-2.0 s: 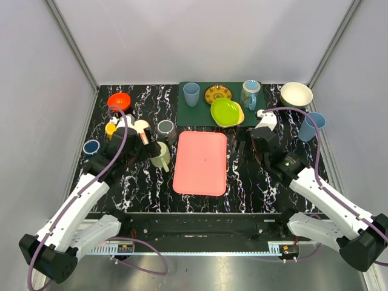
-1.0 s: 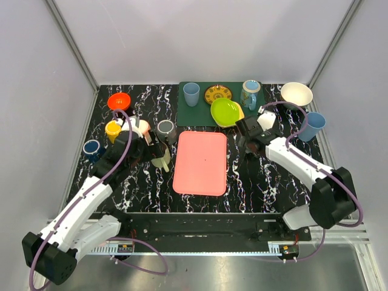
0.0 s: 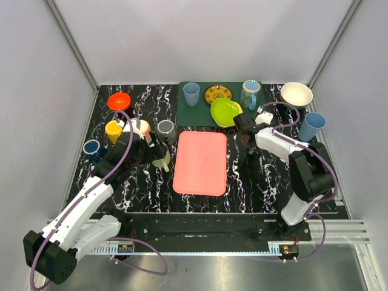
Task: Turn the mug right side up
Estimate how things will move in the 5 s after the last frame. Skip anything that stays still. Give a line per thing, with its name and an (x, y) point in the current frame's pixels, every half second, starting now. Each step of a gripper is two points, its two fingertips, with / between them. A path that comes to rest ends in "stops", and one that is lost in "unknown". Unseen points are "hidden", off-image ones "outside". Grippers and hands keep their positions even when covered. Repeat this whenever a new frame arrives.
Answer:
blue-grey mug with white inside: (250, 147) (250, 147) (250, 147) (230, 131) (214, 129) (212, 126) (214, 124) (196, 131) (200, 133) (214, 138) (218, 133)
left gripper: (166, 155)/(157, 161) (166, 156)/(158, 161) (168, 158)/(160, 163) (193, 156)/(191, 158) (210, 146)/(208, 149) (215, 144)/(213, 147) (216, 143)/(215, 145) (198, 148)/(196, 151) (199, 148)/(196, 150) (211, 149)/(208, 150) (216, 146)/(212, 146)
right gripper: (249, 152)/(253, 153) (250, 152)/(253, 153) (250, 157)/(253, 159) (229, 142)/(231, 145) (215, 141)/(217, 143) (213, 139)/(215, 141) (213, 138)/(215, 141) (215, 144)/(219, 149) (233, 143)/(240, 160) (238, 148)/(243, 162) (240, 150)/(244, 163)

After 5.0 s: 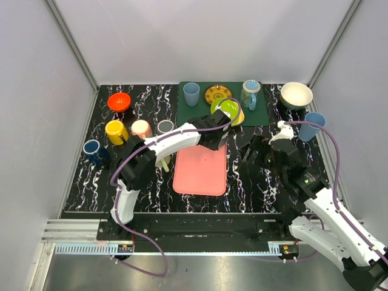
pale green mug: (160, 156) (160, 156) (160, 156) (160, 156) (160, 156) (160, 156) (164, 151) (176, 132) (191, 126) (196, 123) (195, 120)
left gripper: (216, 145)/(213, 145) (215, 147)/(205, 147) (183, 145)/(171, 147) (173, 156)/(161, 161) (172, 163)/(162, 169) (167, 163)/(161, 166) (169, 159)/(165, 162) (179, 146)/(177, 149) (191, 142)/(189, 144) (195, 140)/(194, 142) (183, 142)/(180, 146)
right gripper: (239, 150)/(244, 163) (242, 150)/(247, 164) (241, 151)/(246, 164) (236, 153)/(242, 166) (234, 155)/(241, 167) (236, 155)/(242, 167) (231, 153)/(237, 165) (215, 149)/(219, 156) (204, 146)/(207, 150) (197, 144)/(199, 147) (195, 142)/(197, 145)

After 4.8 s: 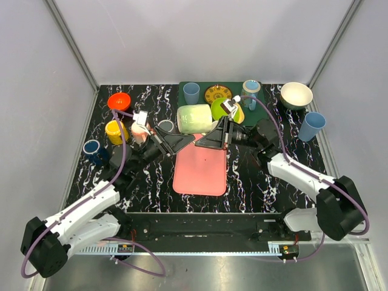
pale green mug: (195, 119) (196, 121) (197, 131) (202, 150) (210, 158) (217, 157) stops
left gripper: (195, 137)/(193, 139) (169, 149)/(164, 154) (151, 161)/(144, 167) (154, 165)/(146, 172) (158, 167)/(150, 173) (160, 169)/(151, 175) (164, 158)/(154, 162) (171, 146)/(160, 148) (174, 141)/(164, 143) (171, 140)/(164, 141) (170, 139)/(167, 140)
right gripper: (194, 142)/(196, 145) (197, 142)/(199, 144) (201, 149)/(204, 151) (208, 165)/(212, 165) (217, 172)/(220, 172) (221, 171)/(228, 169) (218, 163)/(227, 165) (218, 159)/(226, 163) (219, 159)/(227, 165) stops

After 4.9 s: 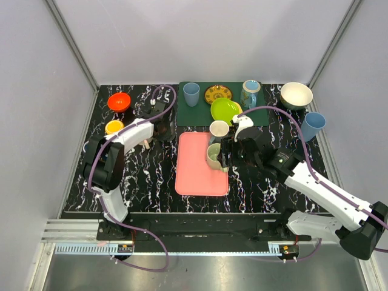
dark grey mug with lettering: (167, 132) (179, 124) (191, 116) (192, 113) (192, 112) (191, 112) (190, 113) (192, 127) (197, 159) (210, 179) (212, 181)
left gripper: (169, 139)/(166, 140) (179, 135)/(177, 136) (189, 130)/(187, 132) (191, 129)/(189, 132) (191, 130)/(189, 132) (192, 130)/(190, 132) (192, 133)/(190, 135) (183, 143)/(177, 152) (156, 149)/(146, 164) (151, 160)/(142, 167) (155, 156)/(145, 164)
right gripper: (218, 161)/(226, 167) (208, 151)/(214, 156) (198, 141)/(202, 146) (192, 138)/(194, 141) (189, 137)/(191, 139) (189, 138)/(191, 141) (190, 137)/(191, 140) (195, 149)/(197, 152) (206, 177)/(208, 178) (219, 192)/(222, 192) (218, 197)/(225, 194)

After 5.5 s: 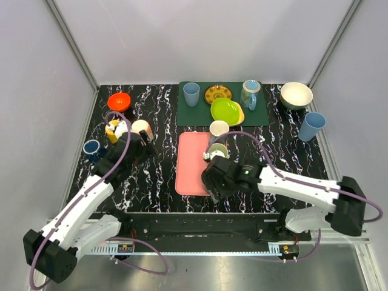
pink mug: (142, 132) (142, 132) (142, 132) (142, 132) (150, 124) (166, 115) (173, 116) (174, 117) (182, 119) (191, 128) (188, 135)
left gripper: (156, 153)/(145, 159) (152, 143)/(142, 146) (149, 139)/(143, 142) (146, 141)/(142, 143) (155, 135)/(152, 137) (169, 129)/(167, 131) (174, 133)/(172, 135) (176, 136)/(173, 139) (165, 140)/(161, 148) (146, 145)/(140, 158) (144, 153)/(136, 161)
right gripper: (215, 202)/(226, 196) (207, 174)/(217, 182) (208, 175)/(217, 184) (209, 177)/(218, 185) (199, 162)/(206, 169) (181, 145)/(185, 150) (172, 146)/(174, 149) (172, 141)/(174, 143) (183, 141)/(185, 143) (193, 147)/(196, 148) (189, 152)/(192, 152)

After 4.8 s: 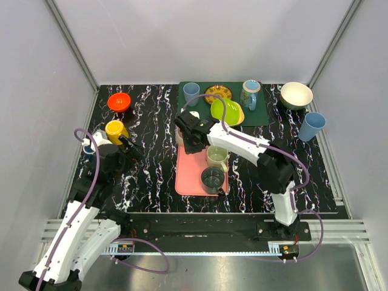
pink mug: (186, 135) (193, 137) stops
yellow mug: (117, 132) (117, 132) hidden hidden hidden (118, 133) (119, 133) (134, 127) (169, 112) (175, 113) (174, 112)
left gripper: (144, 153)/(136, 161) (143, 155)/(135, 162) (140, 152)/(131, 158) (133, 147)/(124, 151) (129, 142)/(120, 145) (126, 138)/(121, 140) (125, 138)/(121, 140) (138, 134)/(135, 136) (168, 125)/(167, 128) (175, 128)/(173, 131) (175, 127)/(173, 130)
right gripper: (187, 152)/(190, 152) (192, 153)/(196, 153) (193, 147)/(200, 150) (193, 139)/(202, 147) (195, 137)/(206, 150) (203, 142)/(214, 156) (201, 144)/(211, 157) (197, 143)/(205, 154) (188, 141)/(192, 145) (178, 137)/(181, 140) (175, 133)/(176, 136)

